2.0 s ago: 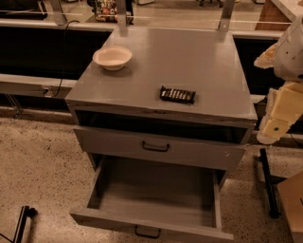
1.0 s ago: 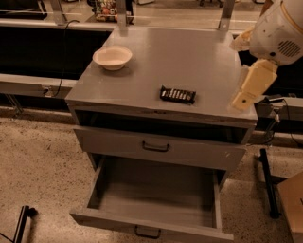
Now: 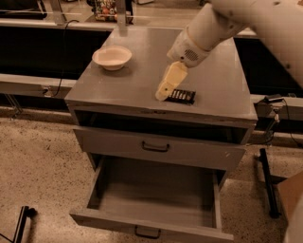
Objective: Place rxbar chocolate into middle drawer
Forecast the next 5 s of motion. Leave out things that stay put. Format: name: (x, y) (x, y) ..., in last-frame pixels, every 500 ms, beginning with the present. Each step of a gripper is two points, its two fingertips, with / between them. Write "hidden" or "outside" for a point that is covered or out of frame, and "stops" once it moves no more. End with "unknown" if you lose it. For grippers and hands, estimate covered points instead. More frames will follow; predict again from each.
black rxbar chocolate bar: (178, 95) (178, 95) (178, 95) (177, 98) (176, 100) (175, 102) (174, 103) (167, 94) (169, 100) (167, 105) (169, 119)
robot gripper with yellow fingers: (160, 97)/(168, 56) (163, 101)/(172, 60) (168, 112)/(178, 75) (170, 110)/(177, 83) (172, 109)/(177, 90) (173, 109)/(176, 95) (171, 108)/(174, 95) (165, 101)/(167, 85) (166, 109)/(169, 89) (163, 113)/(167, 94) (165, 127)/(170, 109)

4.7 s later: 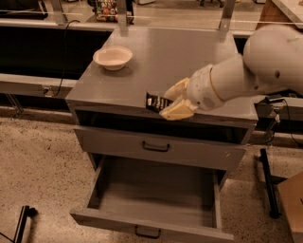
black rxbar chocolate bar: (166, 106) (170, 125) (174, 144) (179, 166) (185, 182) (182, 181) (177, 186) (171, 193) (169, 196) (167, 199) (165, 201)
robot gripper with yellow fingers: (162, 114)/(166, 96) (166, 134)/(171, 116) (171, 153)/(177, 136) (174, 175)/(182, 158) (180, 191)/(188, 175) (178, 190)/(185, 174) (173, 195)/(178, 179) (167, 201)/(173, 186) (166, 204)/(170, 189) (165, 206)/(170, 189) (164, 213)/(174, 183)

